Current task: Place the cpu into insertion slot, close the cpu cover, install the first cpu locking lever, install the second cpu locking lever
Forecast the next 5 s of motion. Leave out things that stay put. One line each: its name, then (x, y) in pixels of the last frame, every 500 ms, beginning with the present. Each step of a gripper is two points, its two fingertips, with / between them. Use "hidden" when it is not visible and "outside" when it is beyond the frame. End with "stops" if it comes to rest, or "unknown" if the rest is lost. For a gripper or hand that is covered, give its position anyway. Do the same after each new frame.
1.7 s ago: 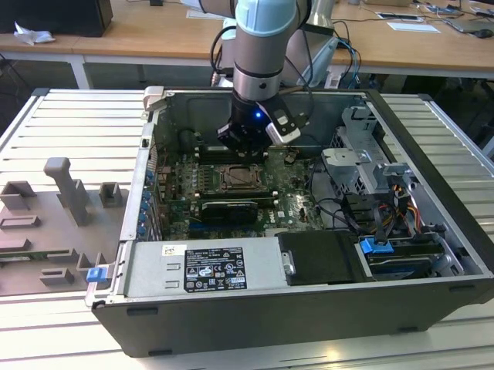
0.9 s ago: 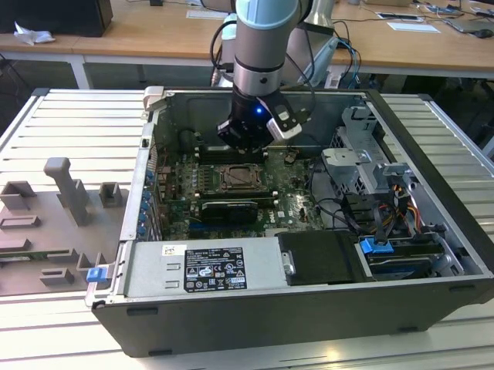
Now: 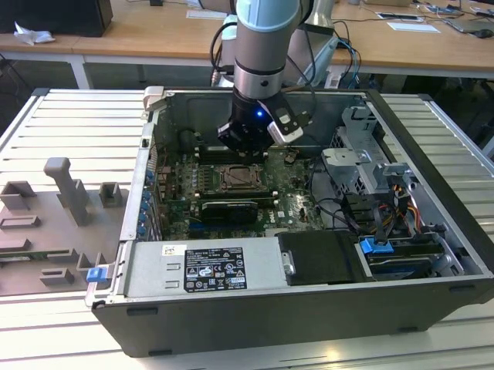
gripper: (248, 172)/(248, 172) (249, 168)/(248, 168) (249, 172)/(249, 172) (250, 177)/(250, 177) (251, 183)/(250, 183) (252, 190)/(251, 191) (250, 193)/(250, 193) (242, 195)/(242, 195) (237, 198)/(236, 198) (233, 200)/(233, 200) (230, 198)/(229, 198)

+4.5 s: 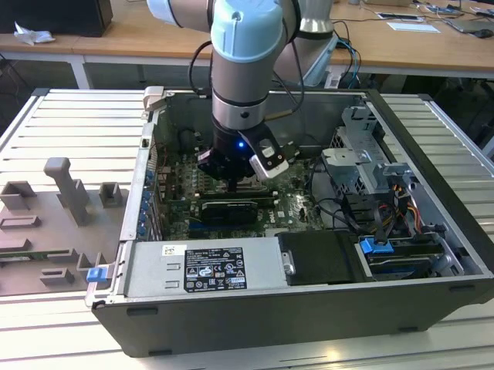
gripper: (233, 200)/(233, 200) (230, 198)/(229, 198) (226, 199)/(226, 199) (223, 199)/(223, 199) (221, 199)/(221, 199) (221, 200)/(221, 200) (221, 201)/(221, 201) (221, 200)/(221, 200) (221, 196)/(221, 196) (224, 195)/(224, 195) (227, 197)/(227, 198)

